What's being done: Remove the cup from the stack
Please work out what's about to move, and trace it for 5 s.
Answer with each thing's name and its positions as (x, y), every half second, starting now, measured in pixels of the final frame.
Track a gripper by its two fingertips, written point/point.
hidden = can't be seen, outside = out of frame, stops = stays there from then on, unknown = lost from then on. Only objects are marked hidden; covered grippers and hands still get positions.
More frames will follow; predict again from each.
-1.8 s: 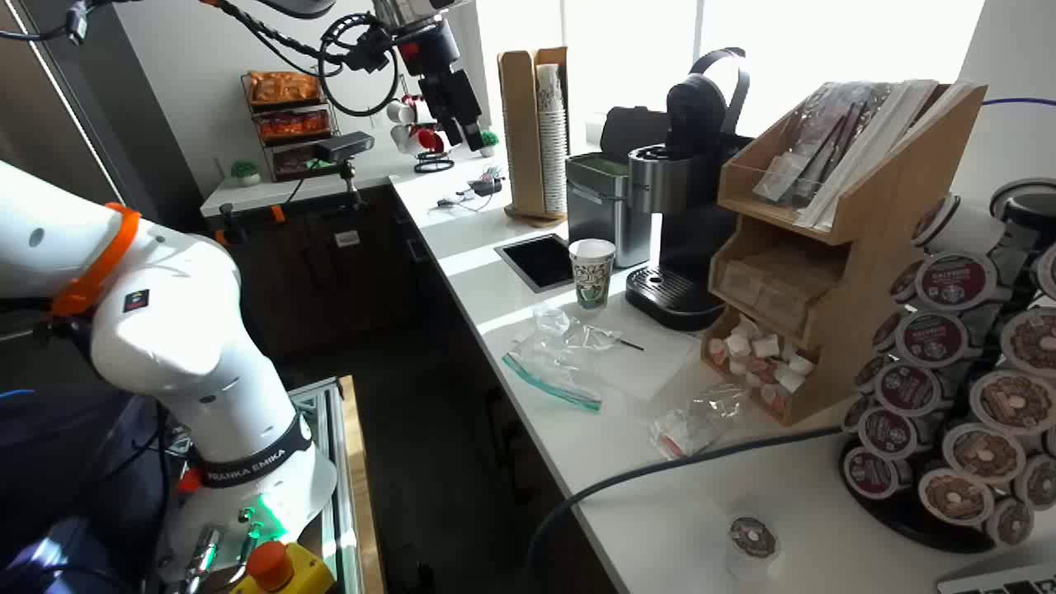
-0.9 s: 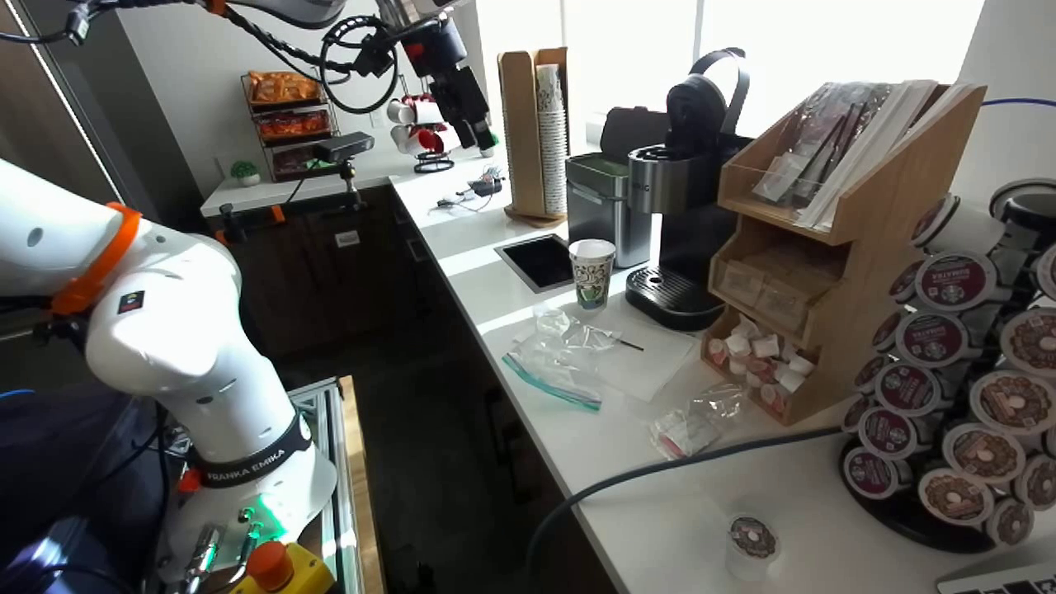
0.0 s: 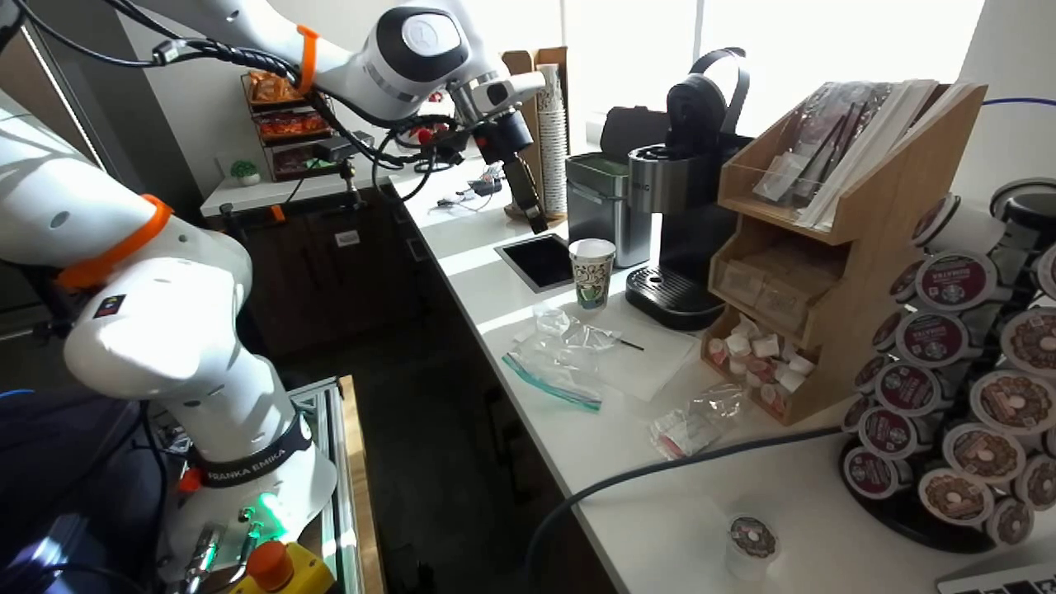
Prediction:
gripper: (544, 231)/(543, 226) (557, 247)/(556, 237) (559, 246)/(556, 235) (572, 253)/(563, 233) (577, 264)/(567, 240) (586, 265)/(575, 243) (590, 266)/(584, 255) (591, 262)/(589, 258) (594, 255)/(594, 254) (597, 247)/(597, 246) (601, 241)/(601, 239)

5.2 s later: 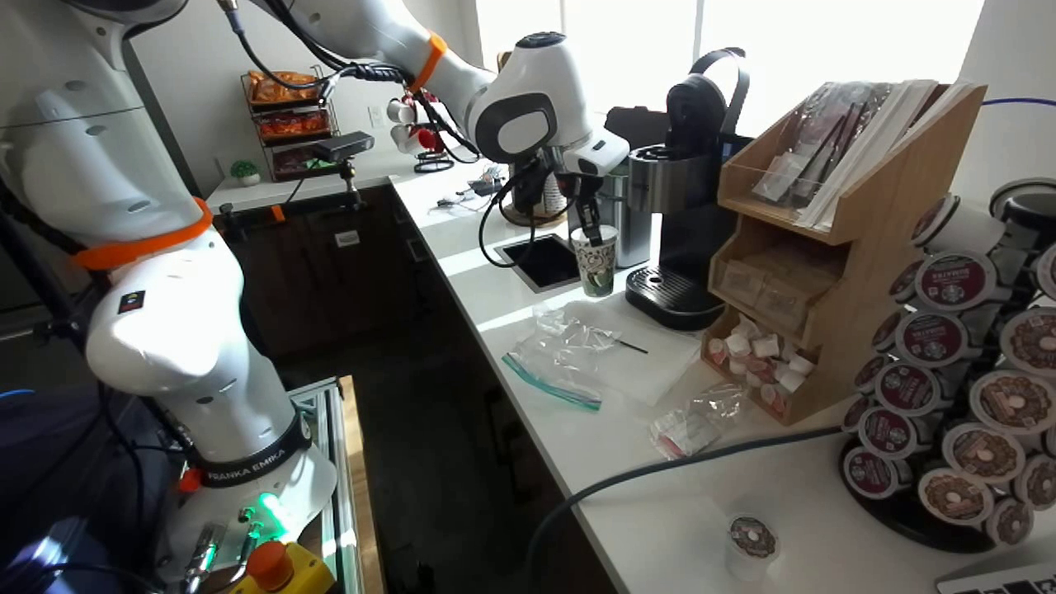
gripper: (598, 245)/(597, 243) (592, 250)/(592, 250) (594, 254)/(591, 242) (593, 260)/(585, 234) (593, 266)/(587, 250) (592, 270)/(588, 263) (592, 267)/(591, 266) (596, 255)/(595, 254) (600, 251)/(600, 250) (594, 255)/(594, 254) (587, 257)/(587, 256)

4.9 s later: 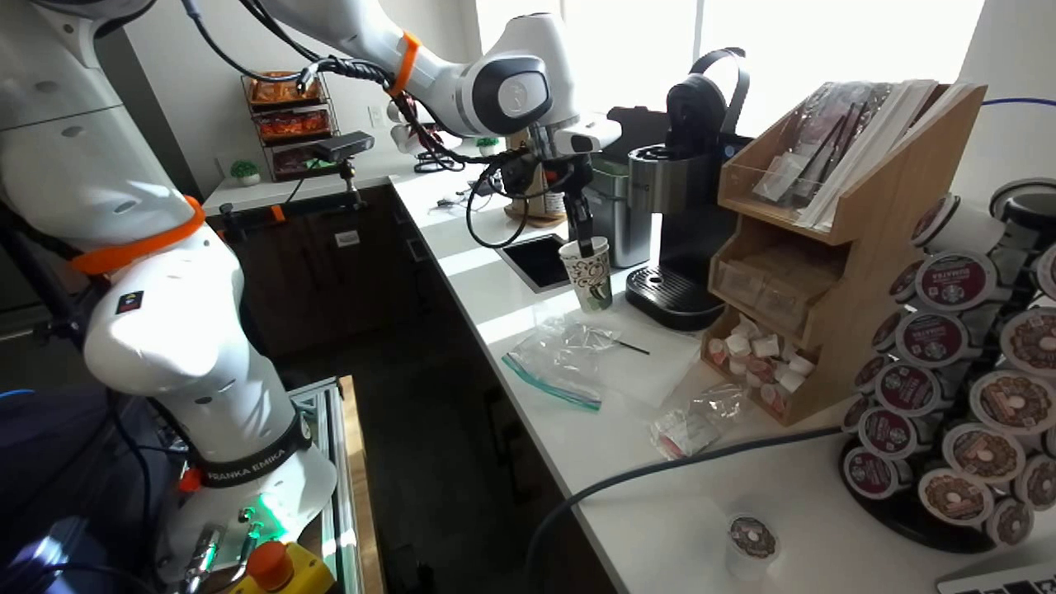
gripper: (589, 257)/(589, 256) (579, 260)/(578, 259) (574, 271)/(573, 264) (574, 276)/(572, 258) (573, 272)/(572, 267) (574, 271)/(572, 263) (572, 280)/(569, 258) (571, 280)/(570, 272) (574, 273)/(574, 272) (578, 264)/(577, 263) (582, 259)/(581, 258)

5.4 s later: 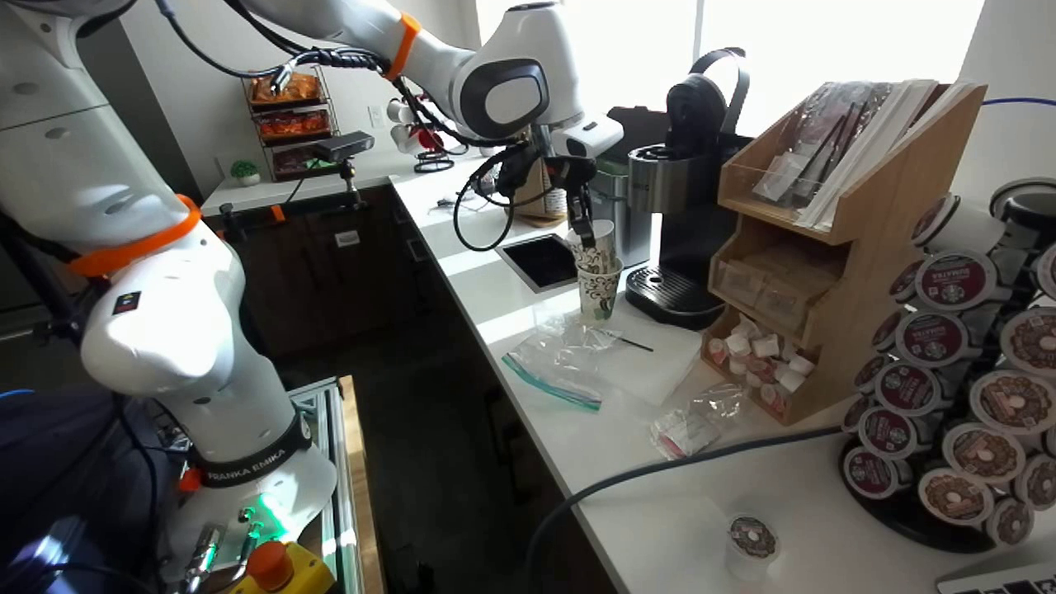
patterned paper cup: (594, 256) (601, 240) (602, 226) (601, 214) (602, 208) (619, 236) (606, 295) (601, 339) (604, 365) (606, 388) (604, 403)
gripper: (590, 247)/(590, 246) (596, 232)/(597, 231) (595, 218)/(596, 217) (592, 206)/(592, 205) (588, 197)/(589, 196) (599, 221)/(600, 219) (583, 281)/(585, 279) (569, 326)/(571, 325) (569, 357)/(571, 355) (577, 380)/(579, 378) (573, 397)/(575, 395)

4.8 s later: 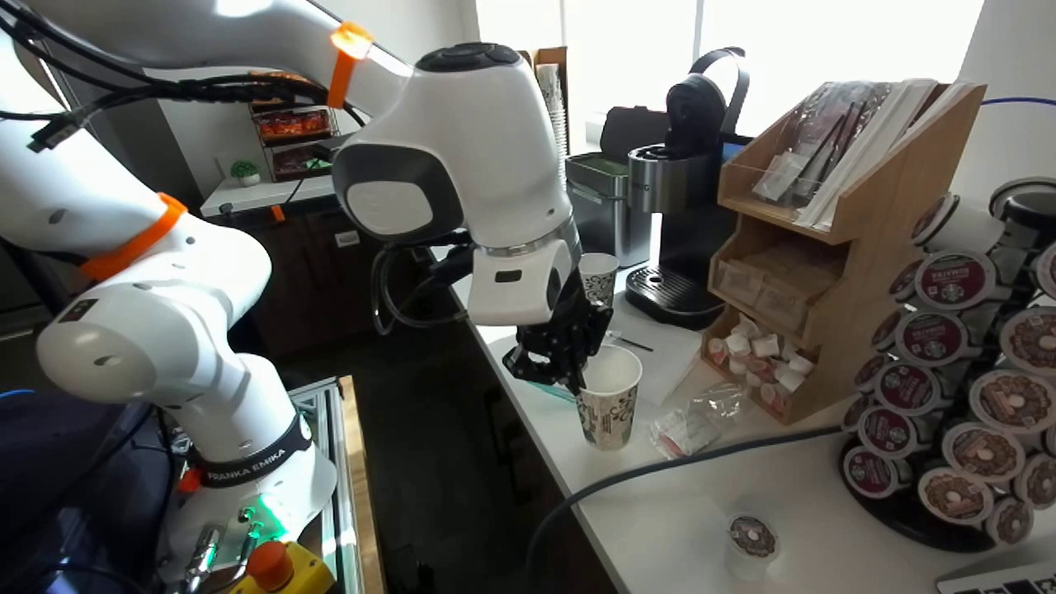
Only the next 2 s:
gripper: (574, 391)/(576, 390) (572, 403)/(576, 400) (559, 409)/(596, 382) (565, 376)/(614, 331) (545, 325)/(584, 284)

